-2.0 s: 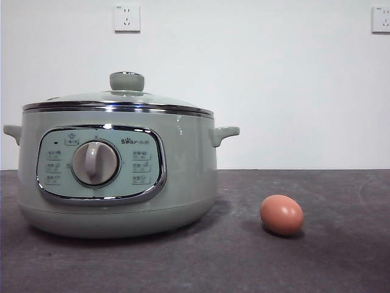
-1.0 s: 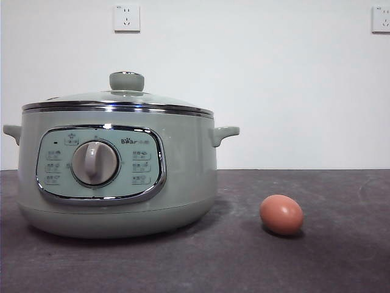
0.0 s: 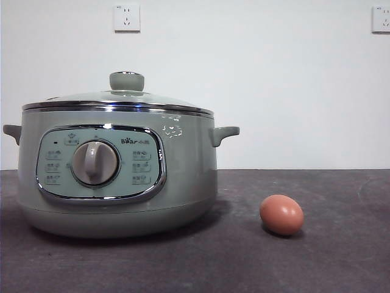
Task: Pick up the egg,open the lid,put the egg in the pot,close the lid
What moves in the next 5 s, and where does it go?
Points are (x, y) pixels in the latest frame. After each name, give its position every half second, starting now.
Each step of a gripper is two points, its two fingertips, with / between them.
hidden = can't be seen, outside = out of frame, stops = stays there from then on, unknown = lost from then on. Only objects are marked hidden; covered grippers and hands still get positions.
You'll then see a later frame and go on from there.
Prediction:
brown egg: (282, 215) (282, 215) (282, 215) (283, 214) (299, 187) (328, 66) (345, 60) (301, 44) (179, 56) hidden hidden
glass pot lid with knob: (119, 98) (119, 98) (119, 98) (119, 98) (119, 98) (119, 98) (119, 97) (117, 89) hidden hidden hidden
left gripper: outside outside outside outside outside (110, 53)/(141, 39) (113, 89)/(149, 87) (111, 76)/(146, 74) outside outside outside
right gripper: outside (329, 28)/(373, 51) (274, 87)/(326, 104) (257, 207)/(308, 208) (276, 191)/(317, 188) (305, 67)/(352, 73) (321, 61)/(370, 65) (279, 43)/(322, 52) (160, 53)/(193, 68) (116, 124)/(148, 135) (118, 157)/(154, 164)

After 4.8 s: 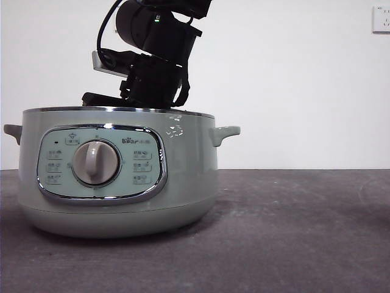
glass pot lid with knob: hidden hidden hidden (95, 33) (118, 79) (118, 95) stops
left gripper: outside outside outside outside (113, 66)/(150, 67) (114, 85)/(150, 87) (113, 87)/(149, 89) (112, 78)/(154, 76) outside outside outside

